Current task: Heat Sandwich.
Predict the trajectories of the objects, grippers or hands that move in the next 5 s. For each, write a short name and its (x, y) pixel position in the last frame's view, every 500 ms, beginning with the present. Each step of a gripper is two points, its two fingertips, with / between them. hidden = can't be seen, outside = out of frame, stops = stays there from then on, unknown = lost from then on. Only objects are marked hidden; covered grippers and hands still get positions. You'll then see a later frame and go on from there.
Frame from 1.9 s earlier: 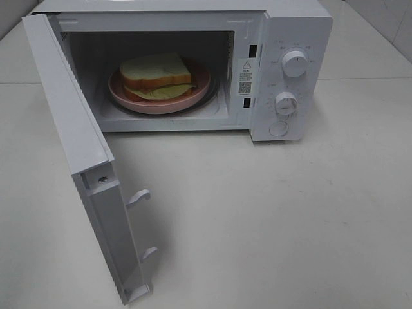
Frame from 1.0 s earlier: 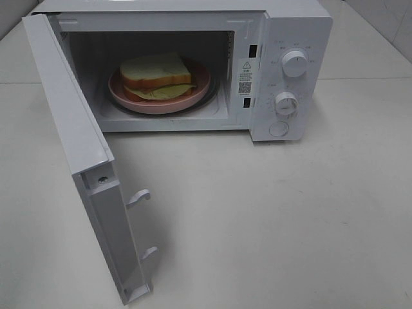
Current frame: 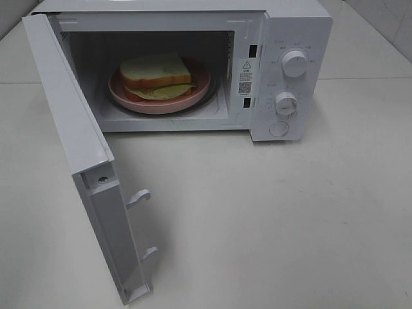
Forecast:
white microwave door: (85, 153) (85, 153) (85, 153) (85, 153) (85, 153) (85, 153) (85, 153) (85, 153) (85, 153) (102, 145) (140, 118)
left gripper: outside outside outside outside outside outside outside outside (12, 98)/(0, 90) (60, 100)/(27, 87) (102, 81)/(66, 72)

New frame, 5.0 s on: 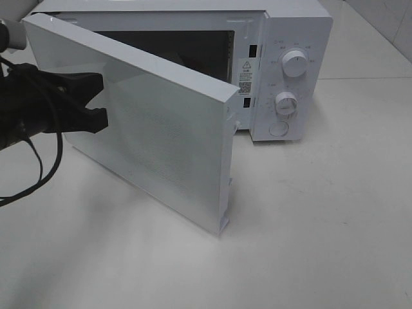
white microwave door: (140, 118) (148, 102) (152, 90) (152, 83) (153, 79) stops
left gripper: (102, 81)/(66, 72) (155, 72)/(116, 66) (195, 63)/(153, 60) (214, 56)/(171, 53) (227, 51)/(183, 49) (233, 51)/(190, 47) (229, 53)/(186, 50) (225, 57)/(180, 55) (227, 78)/(179, 72) (223, 123)/(175, 104) (175, 138)/(130, 113)

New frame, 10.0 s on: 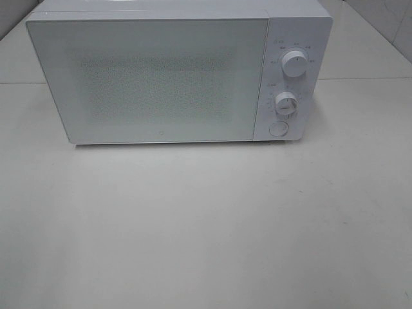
right gripper: outside outside outside outside outside (378, 66)/(407, 71) (356, 91)/(396, 96) (333, 117)/(384, 120) (316, 129)/(371, 131) (301, 131)/(356, 133) (290, 121)/(341, 122)

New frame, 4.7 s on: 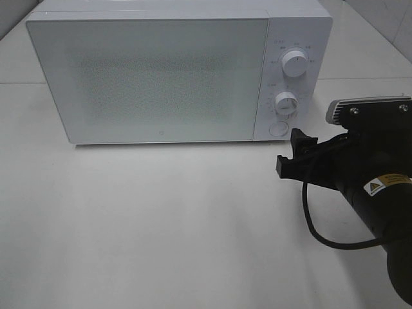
right gripper: (295, 133)/(350, 133) (286, 117)/(335, 118) (275, 108)/(322, 109) (265, 99)/(308, 100) (263, 99)/(306, 100) (266, 100)/(303, 101) (275, 102)/(297, 102) (275, 101)/(296, 103) (278, 98)/(293, 107) (282, 95)/(290, 111) (285, 93)/(286, 114)

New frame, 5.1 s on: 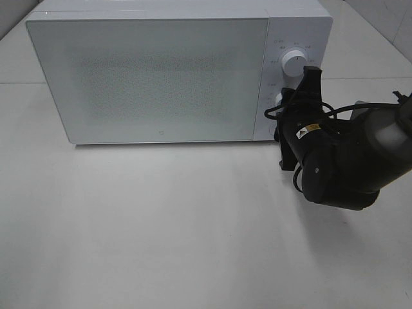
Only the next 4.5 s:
right gripper: (286, 93)/(285, 114) (289, 93)/(282, 113) (290, 93)/(281, 113) (289, 88)/(279, 120) (289, 83)/(277, 124) (286, 84)/(277, 128) (273, 95)/(277, 123) (255, 111)/(278, 111) (270, 115)/(302, 101) (318, 129)/(355, 98)

